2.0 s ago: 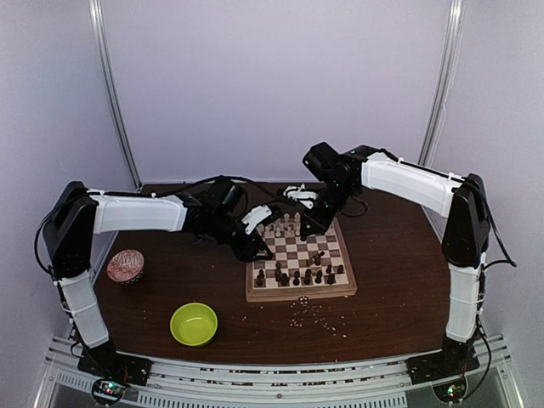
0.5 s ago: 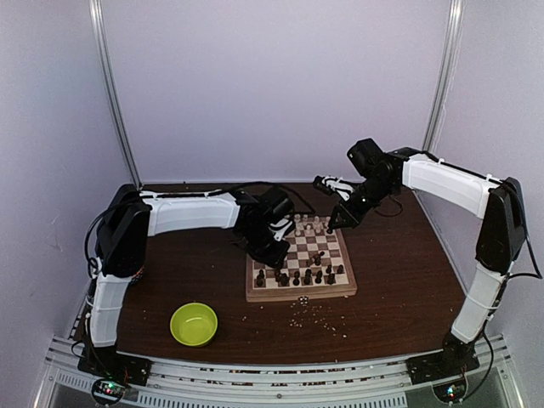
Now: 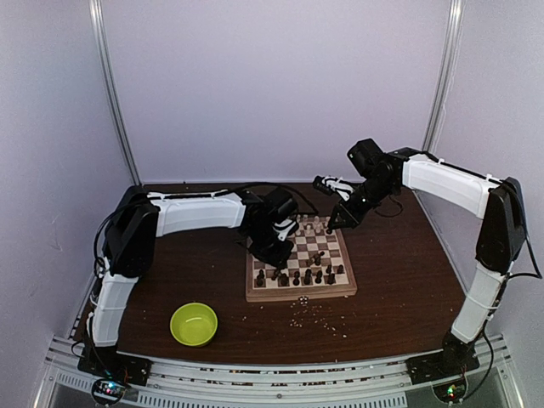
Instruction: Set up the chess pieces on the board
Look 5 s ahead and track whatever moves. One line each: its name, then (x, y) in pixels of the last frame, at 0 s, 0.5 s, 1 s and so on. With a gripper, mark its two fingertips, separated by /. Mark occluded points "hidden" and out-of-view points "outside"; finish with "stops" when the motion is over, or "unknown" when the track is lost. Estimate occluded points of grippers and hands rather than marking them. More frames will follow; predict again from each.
dark chess pawn: (276, 273) (263, 254) (259, 253) (254, 253) (252, 252) (251, 251) (251, 249) (259, 254) stops
dark chess pawn: (330, 229) (326, 231) (286, 255) (272, 264) (271, 270) (271, 271) (272, 272) (278, 276) stops
left gripper: (276, 269)/(281, 269) (263, 250)/(268, 250) (259, 249)/(264, 249) (253, 249)/(258, 248) (251, 249)/(256, 247) (249, 247)/(254, 246) (249, 246)/(254, 244) (258, 250)/(263, 248) stops
right gripper: (328, 227)/(332, 229) (325, 228)/(329, 230) (284, 253)/(289, 255) (269, 262)/(274, 263) (268, 267)/(273, 268) (261, 261)/(268, 263) (256, 257)/(265, 259) (270, 260)/(277, 262) (270, 252)/(276, 254) (264, 257)/(271, 260) (264, 261)/(271, 263)

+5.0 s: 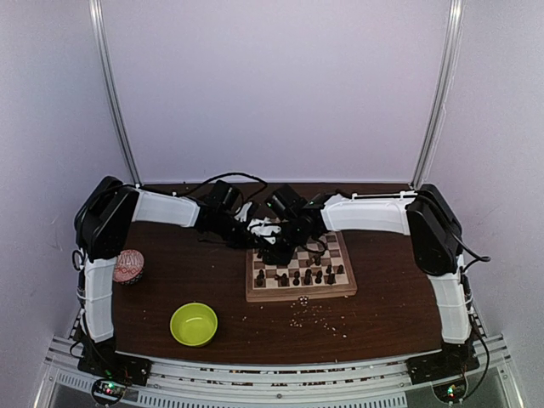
dark chess pawn: (269, 257) (269, 257) (269, 257) (269, 257) (270, 257) (270, 256) (271, 255) (271, 254) (285, 252) (296, 249) (298, 263)
right gripper: (264, 261)/(271, 263) (268, 260)/(275, 263) (273, 258)/(278, 262) (270, 257)/(276, 260) (267, 255)/(273, 258) (267, 254)/(273, 257) (267, 253)/(273, 257) (267, 252)/(273, 256) (281, 251)/(287, 253) (291, 250)/(298, 251) (292, 267)/(300, 266)

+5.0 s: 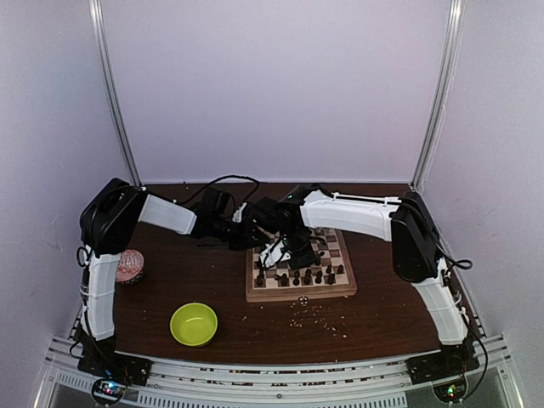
dark chess pawn: (262, 249) (260, 249) (264, 246) (270, 223) (273, 196) (274, 192) (275, 191) (273, 194) (262, 213) (257, 223) (257, 226)
dark chess pawn: (316, 258) (316, 258) (316, 258) (316, 258) (316, 258) (316, 258) (316, 258) (316, 258) (316, 258) hidden (337, 252)
left gripper: (264, 245)/(269, 241) (262, 245)/(267, 241) (266, 240)/(271, 237) (274, 215)/(277, 212) (275, 187)/(278, 184) (277, 182)/(279, 179) (277, 181)/(280, 177) (274, 188)/(277, 185) (265, 207)/(267, 203) (259, 216)/(262, 212) (259, 219)/(262, 215)
right gripper: (292, 267)/(300, 266) (291, 258)/(300, 258) (300, 238)/(307, 239) (296, 218)/(302, 220) (282, 198)/(285, 202) (273, 194)/(278, 200) (270, 201)/(275, 207) (285, 212)/(290, 215) (332, 233)/(340, 235) (338, 251)/(345, 252) (333, 253)/(340, 253)

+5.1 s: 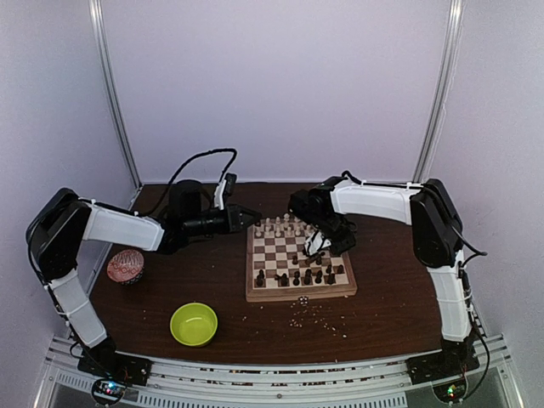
dark chess pawn: (258, 227) (262, 235) (269, 250) (272, 255) (275, 257) (278, 257) (278, 256) (277, 255) (277, 254) (283, 248) (309, 229)
left gripper: (259, 219)/(262, 216) (264, 230)/(267, 226) (272, 247)/(275, 244) (274, 255)/(278, 251) (274, 257)/(278, 253) (274, 258)/(279, 254) (275, 260)/(280, 255) (275, 261)/(280, 256) (274, 260)/(279, 255) (280, 254)/(285, 250) (307, 235)/(310, 231)
right gripper: (332, 252)/(339, 252) (339, 236)/(345, 236) (321, 222)/(326, 224) (306, 222)/(311, 225) (300, 225)/(305, 228) (303, 230)/(307, 234) (312, 229)/(315, 233) (315, 229)/(319, 234) (319, 222)/(323, 227) (329, 208)/(333, 211) (322, 203)/(327, 208)

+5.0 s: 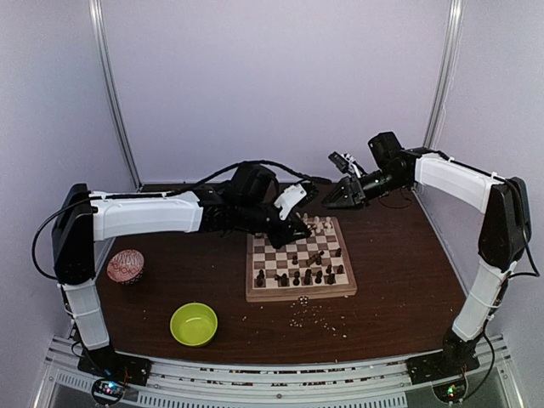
dark chess pawn: (309, 229) (309, 229) (310, 228) (318, 234) (348, 273) (344, 276) stops
left gripper: (307, 235)/(310, 231) (308, 235)/(312, 231) (307, 233)/(311, 229) (302, 243)/(307, 238) (278, 241)/(282, 236) (276, 241)/(281, 235) (276, 241)/(281, 235) (284, 245)/(289, 240) (294, 261)/(303, 257) (293, 266)/(300, 262) (292, 267)/(299, 264)
right gripper: (322, 202)/(327, 207) (314, 217)/(320, 222) (310, 222)/(315, 227) (316, 230)/(321, 234) (347, 270)/(352, 271) (342, 274)/(348, 275) (339, 276)/(345, 277) (342, 275)/(348, 276) (350, 263)/(356, 265) stops

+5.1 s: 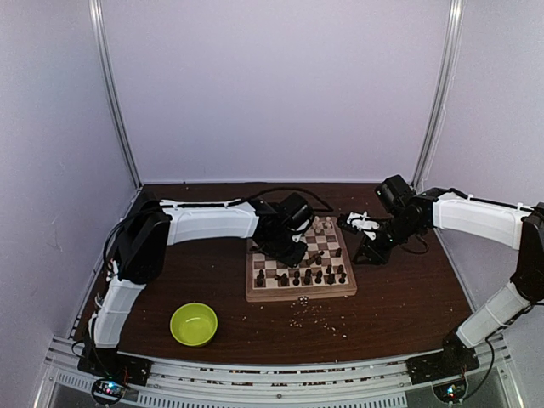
dark chess pawn: hidden hidden hidden hidden (295, 243) (309, 234) (311, 235) (313, 240) (325, 254) (322, 264) (320, 267)
left gripper: (292, 267)/(299, 264) (292, 267)/(298, 264) (289, 266)/(295, 263) (288, 263)/(294, 260) (293, 249)/(297, 244) (306, 240)/(309, 236) (308, 241)/(312, 236) (302, 246)/(306, 240) (288, 245)/(292, 240) (281, 242)/(286, 237) (281, 242)/(286, 237)
right gripper: (352, 261)/(358, 263) (352, 261)/(358, 263) (352, 261)/(358, 263) (350, 254)/(355, 257) (341, 225)/(345, 229) (312, 226)/(316, 232) (309, 229)/(313, 234) (311, 234)/(316, 238) (324, 250)/(329, 253) (319, 262)/(324, 265) (317, 264)/(322, 267)

